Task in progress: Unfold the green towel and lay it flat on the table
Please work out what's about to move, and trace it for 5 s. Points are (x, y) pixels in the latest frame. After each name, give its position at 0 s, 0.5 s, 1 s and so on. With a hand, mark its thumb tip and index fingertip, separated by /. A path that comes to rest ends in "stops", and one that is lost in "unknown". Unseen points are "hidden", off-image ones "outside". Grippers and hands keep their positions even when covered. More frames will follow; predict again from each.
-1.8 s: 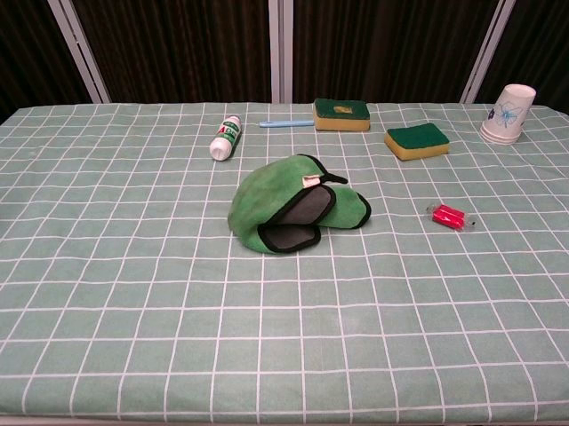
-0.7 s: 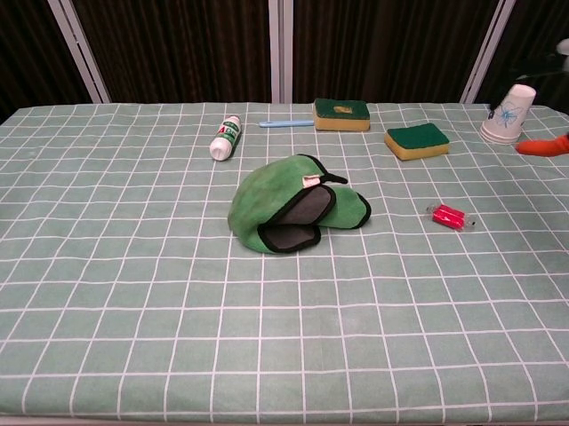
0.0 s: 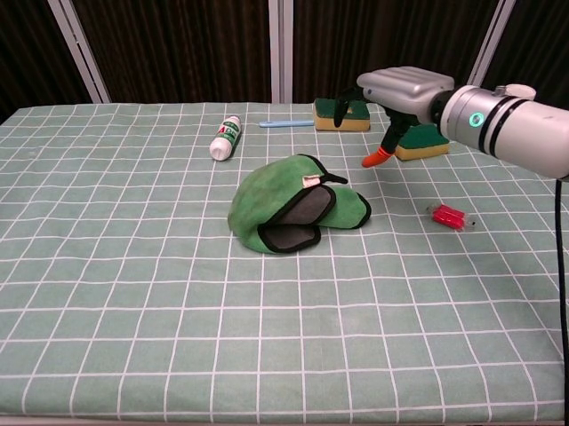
green towel: (292, 204) (292, 204) (291, 206) (291, 207) (291, 207) (288, 203) (287, 199) (294, 188) (309, 160) (325, 113) (307, 105)
right robot hand: (363, 163)/(337, 125) (333, 171)/(308, 133) (322, 175)/(297, 143) (311, 185)/(285, 155) (308, 189)/(286, 163) (297, 177)/(279, 156) (293, 163)/(281, 150) (305, 141)/(298, 133) (324, 96)/(314, 83) outside outside

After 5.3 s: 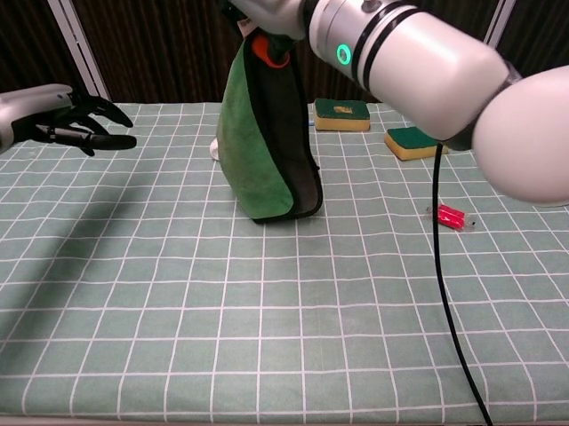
green towel: (266, 135) (244, 149) (238, 149) (234, 143) (235, 138) (239, 142) (231, 138) (236, 131) (236, 135) (236, 126) (242, 111)
left robot hand: (134, 142)/(132, 125) (151, 128)/(148, 149) (192, 156)/(180, 147) (210, 164)/(192, 158) (211, 188)/(189, 173) (219, 162)/(196, 175) (229, 174)/(201, 169) (210, 206)/(194, 191) (194, 194)/(192, 175) (158, 166)/(163, 147) (103, 101)/(117, 82)
right robot hand: (256, 42)/(242, 29) (218, 70)/(208, 59) (201, 71)/(193, 60) (197, 61)/(190, 49) (201, 51)/(194, 39) (213, 55)/(205, 43) (193, 52)/(186, 40) (218, 37)/(210, 22) (226, 41)/(218, 25) (261, 33)/(257, 15) (303, 14)/(298, 3)

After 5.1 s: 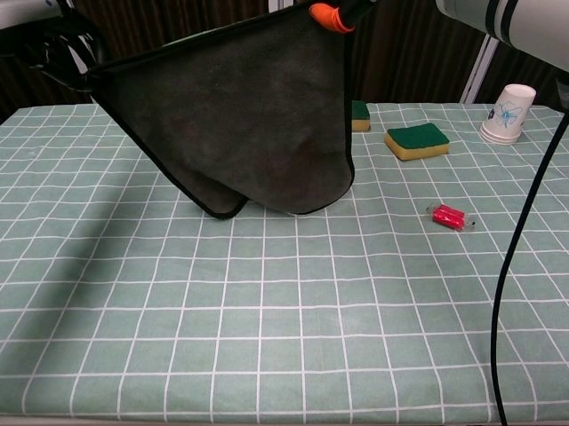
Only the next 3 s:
green towel: (244, 108) (217, 92) (211, 122) (217, 186) (224, 233) (238, 258) (246, 264)
left robot hand: (91, 86)/(107, 67) (73, 53)/(85, 29) (69, 107)/(85, 82) (68, 193)/(95, 171) (72, 257)/(124, 211) (70, 261)/(136, 189) (38, 215)/(81, 140)
right robot hand: (312, 10)/(307, 0) (307, 9)/(301, 2) (301, 58)/(299, 40) (320, 148)/(315, 132) (333, 226)/(323, 210) (347, 287)/(321, 237) (416, 270)/(372, 181)

